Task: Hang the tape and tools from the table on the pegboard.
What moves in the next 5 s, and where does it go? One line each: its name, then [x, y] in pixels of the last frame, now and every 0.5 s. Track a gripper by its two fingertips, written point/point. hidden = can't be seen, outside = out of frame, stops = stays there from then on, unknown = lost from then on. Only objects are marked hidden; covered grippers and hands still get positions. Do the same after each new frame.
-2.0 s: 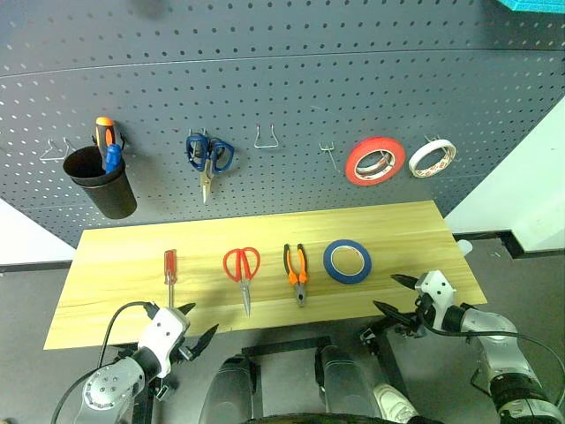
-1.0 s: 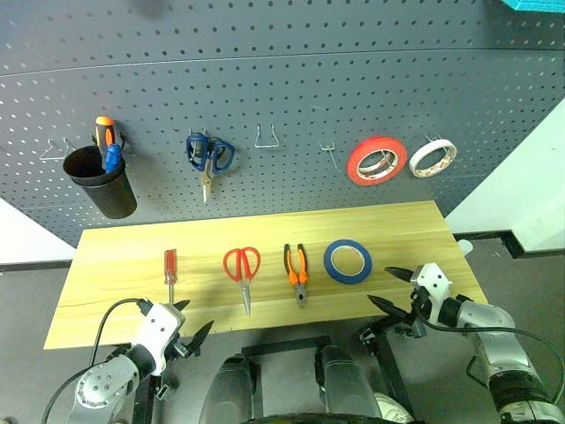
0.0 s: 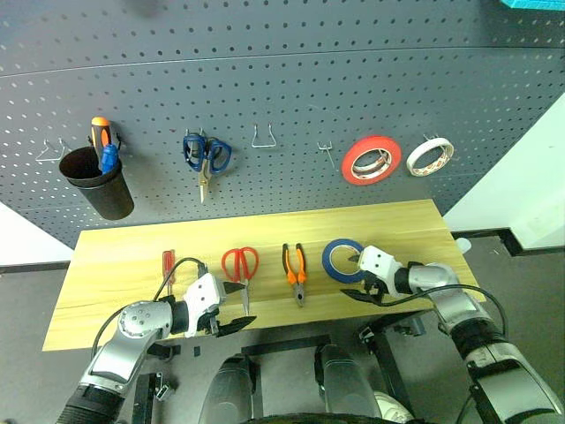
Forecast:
blue tape roll: [345, 261] [344, 261] [349, 250] [354, 240] [343, 170] [321, 174] [324, 173] [323, 171] [313, 170] [309, 169] [305, 170]
orange and black pliers: [295, 274] [295, 274] [295, 274] [295, 274] [293, 274] [293, 274] [290, 273] [289, 273] [285, 270] [283, 267] [287, 264]
red-handled scissors: [241, 275] [241, 275] [241, 275] [241, 275] [238, 275] [238, 275] [237, 275] [235, 275] [230, 276] stops
red-handled screwdriver: [168, 279] [168, 279] [168, 279] [168, 279] [165, 281] [165, 281] [163, 281] [161, 282] [156, 285] stops
left gripper: [245, 286]/[257, 316] [241, 304]/[252, 336] [228, 295]/[242, 324] [215, 287]/[233, 313] [220, 276]/[238, 300] [212, 283]/[231, 307] [185, 281]/[204, 303] [174, 281]/[192, 304] [176, 298]/[193, 321] [180, 306]/[195, 333] [188, 296]/[204, 322]
right gripper: [348, 259]/[340, 290] [348, 273]/[342, 292] [350, 265]/[349, 279] [353, 256]/[356, 265] [341, 188]/[345, 196] [326, 204]/[332, 231] [288, 255]/[286, 291] [276, 249]/[279, 278] [273, 244]/[283, 281] [267, 242]/[277, 271] [266, 238]/[280, 264]

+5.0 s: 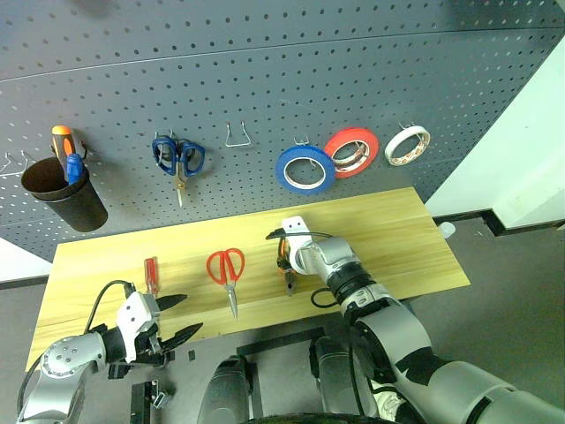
blue tape roll: [305, 170] [305, 170] [318, 168] [318, 168] [318, 168] [316, 167] [315, 167] [330, 166] stops
orange and black pliers: [287, 264] [272, 255] [223, 178] [216, 79] [218, 90] [233, 109] [248, 128] [259, 118] stops
red-handled scissors: [227, 276] [227, 276] [230, 274] [230, 274] [230, 274] [231, 274] [233, 274] [238, 270] stops
red-handled screwdriver: [152, 287] [150, 287] [154, 284] [154, 284] [155, 283] [156, 283] [158, 282] [164, 275] stops
left gripper: [188, 296]/[204, 322] [178, 279]/[198, 304] [125, 208]/[163, 223] [119, 196]/[160, 211] [122, 208]/[161, 222] [129, 225]/[165, 237] [136, 242]/[169, 253] [185, 274]/[218, 272] [221, 284]/[248, 286] [226, 282]/[248, 282] [232, 283]/[239, 283]
right gripper: [266, 238]/[280, 264] [254, 235]/[269, 265] [209, 149]/[188, 171] [231, 72]/[201, 99] [234, 88]/[205, 113] [245, 97]/[221, 139] [256, 106]/[237, 165] [305, 215]/[305, 267] [320, 247]/[322, 295] [329, 270]/[332, 317] [329, 261]/[331, 309]

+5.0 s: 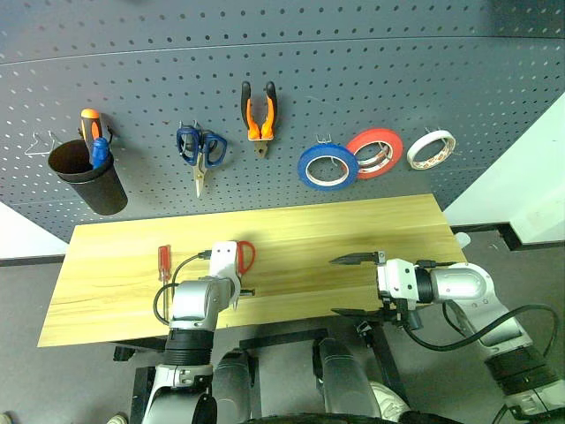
blue tape roll: [328, 167] [334, 167] [339, 167] [337, 167] [337, 167] [330, 166] stops
red-handled scissors: [237, 269] [192, 228] [153, 174] [170, 149] [205, 165] [186, 160] [195, 163] [189, 163] stops
red-handled screwdriver: [164, 275] [167, 272] [169, 270] [168, 271] [168, 271] [164, 274] [164, 275] [160, 276] [154, 248] [14, 93] [42, 124]
left gripper: [232, 283]/[239, 283] [192, 247]/[198, 246] [162, 196]/[168, 198] [173, 171]/[179, 175] [160, 204]/[187, 208] [145, 268]/[177, 266] [151, 268]/[170, 266] [156, 269]/[163, 269] [154, 235]/[165, 239] outside outside
right gripper: [329, 261]/[331, 309] [328, 191]/[316, 243] [322, 169]/[309, 221] [323, 178]/[309, 229] [324, 179]/[308, 231] [322, 193]/[309, 243] [324, 223]/[317, 273] [325, 241]/[323, 290] [323, 195]/[315, 248] [321, 177]/[313, 231] [324, 187]/[317, 241]

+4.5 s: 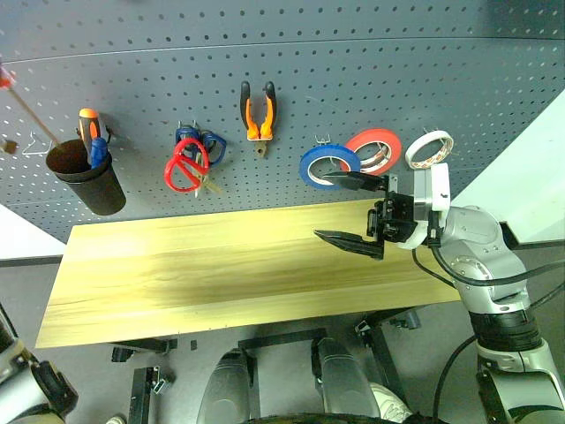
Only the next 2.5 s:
red-handled screwdriver: [14, 93] [42, 124] [70, 155] [85, 171] [87, 172] [91, 174]
left gripper: outside outside outside [95, 199]/[129, 217] [146, 296]/[173, 308] [145, 307]/[171, 320]
right gripper: [321, 177]/[313, 231] [324, 187]/[317, 241] [327, 198]/[321, 251] [347, 228]/[336, 271] [395, 270]/[377, 299] [406, 267]/[386, 294]

